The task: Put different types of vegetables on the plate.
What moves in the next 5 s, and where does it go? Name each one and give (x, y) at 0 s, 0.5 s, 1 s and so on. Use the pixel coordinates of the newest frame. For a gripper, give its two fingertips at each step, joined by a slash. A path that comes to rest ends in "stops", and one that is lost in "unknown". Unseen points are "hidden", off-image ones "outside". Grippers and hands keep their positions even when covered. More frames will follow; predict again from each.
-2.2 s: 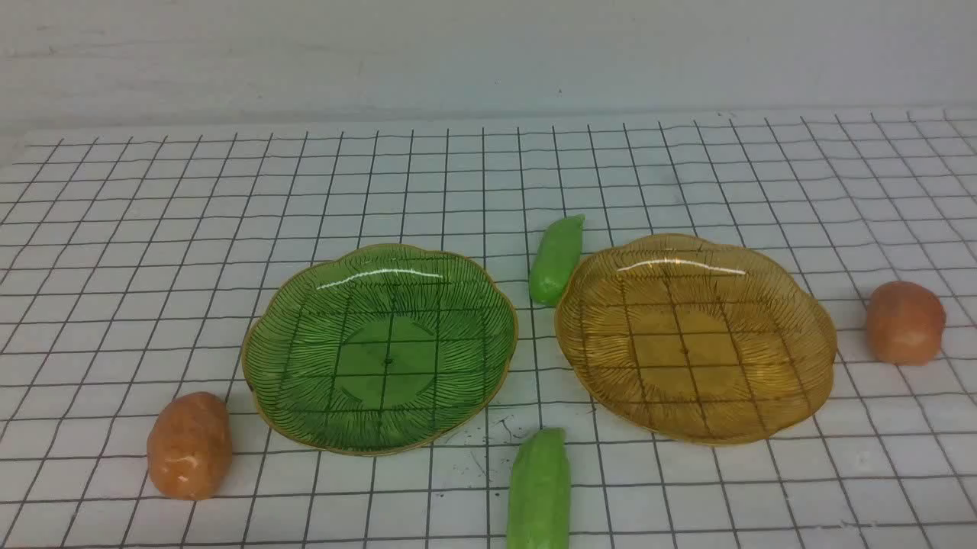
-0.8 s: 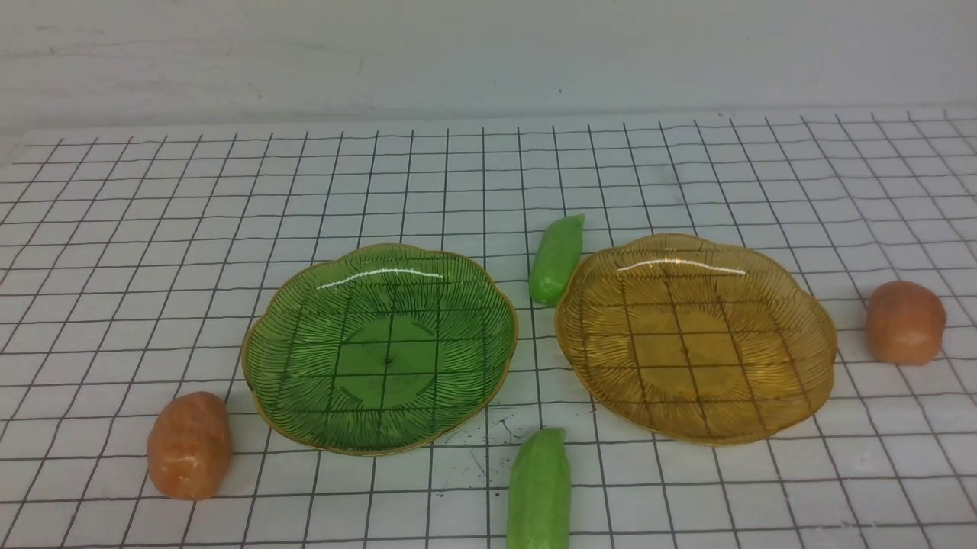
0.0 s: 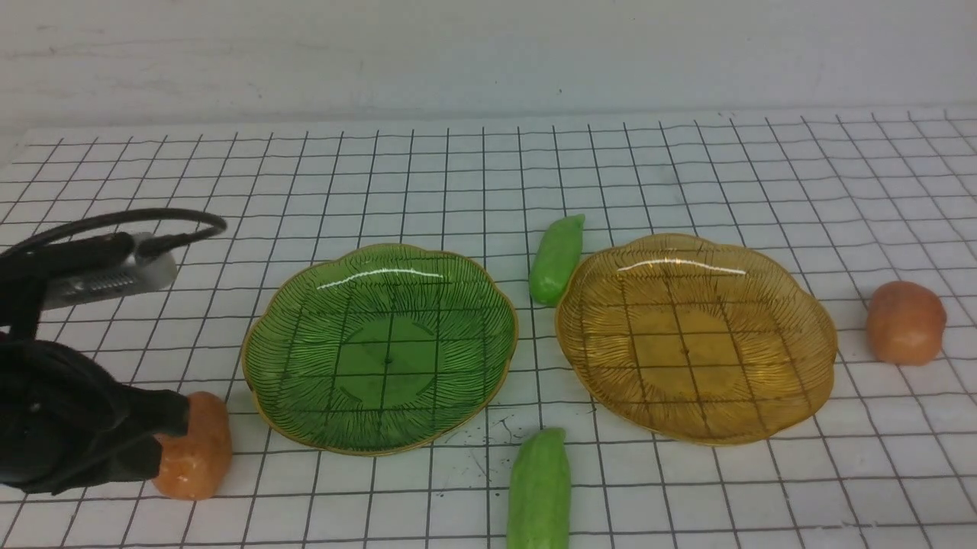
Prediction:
brown potato: (189, 445) (189, 445) (189, 445) (222, 413) (394, 341) (620, 327) (643, 335) (641, 352) stops
brown potato: (905, 322) (905, 322) (905, 322) (905, 322) (905, 322) (905, 322) (905, 322) (907, 322) (912, 324) (864, 304) (790, 305)
robot's left gripper: (145, 462)/(145, 462) (145, 403)/(165, 403) (140, 416)/(226, 420) (162, 442)/(226, 444) (376, 296)/(439, 305) (613, 318)/(671, 341) (615, 301)/(684, 333) (601, 285)/(617, 295) (531, 309)/(531, 309) (448, 493)/(448, 493) (486, 503)/(532, 523)
robot's right gripper: outside outside (964, 495)/(964, 495) (877, 515)/(877, 515) (907, 512)/(907, 512) outside outside (954, 277)/outside (881, 307)/(934, 329) (855, 209)/(903, 231) (765, 285)/(816, 296)

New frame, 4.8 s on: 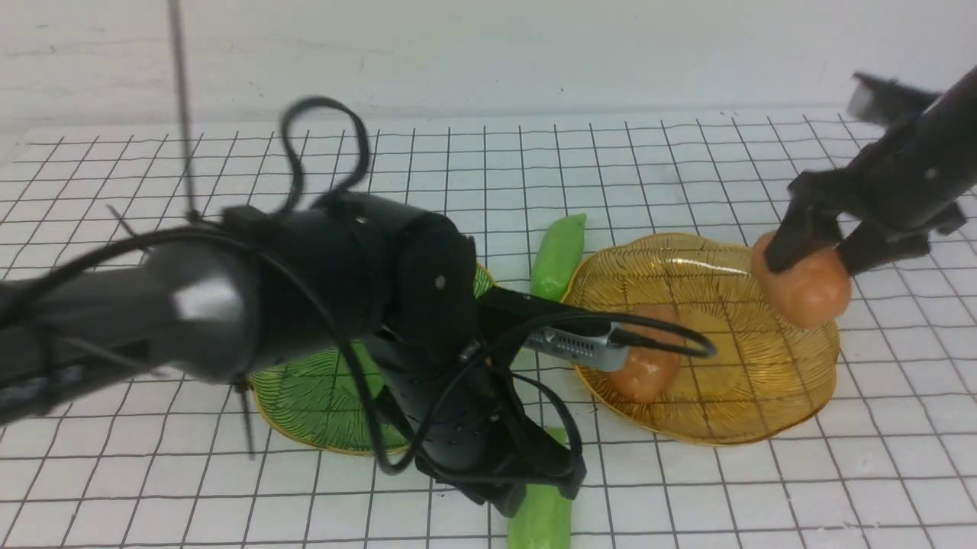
brown potato: (801, 279) (768, 355) (716, 349) stops
green cucumber: (539, 497) (557, 497) (566, 477) (414, 282) (386, 355) (371, 374) stops
green cucumber: (556, 261) (556, 261) (556, 261) (556, 261) (556, 261) (556, 261) (556, 261) (544, 258) (526, 194) (470, 299) (451, 356)
robot's left gripper: (491, 495)/(511, 504) (504, 508)/(579, 533) (544, 510)/(590, 523) (388, 313)/(436, 321) (346, 353)/(396, 368) (286, 316)/(304, 323) (224, 227)/(224, 227) (226, 250)/(226, 250) (106, 171)/(106, 171) outside outside
robot's right gripper: (777, 263)/(828, 270) (759, 280)/(823, 295) (753, 218)/(813, 238) (874, 37)/(951, 52) (757, 81)/(818, 98) (563, 174)/(613, 176) (537, 225)/(584, 226) (524, 235)/(557, 243) (515, 146)/(549, 159) (438, 289)/(481, 280) (414, 288)/(478, 285)

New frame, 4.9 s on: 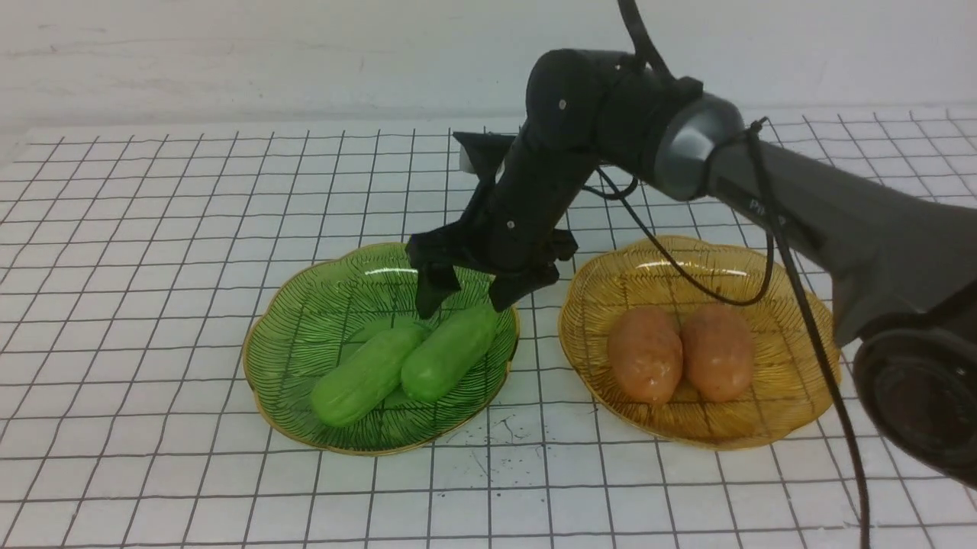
robot's right gripper: (424, 310)/(488, 303) outside outside outside outside outside outside outside outside outside outside

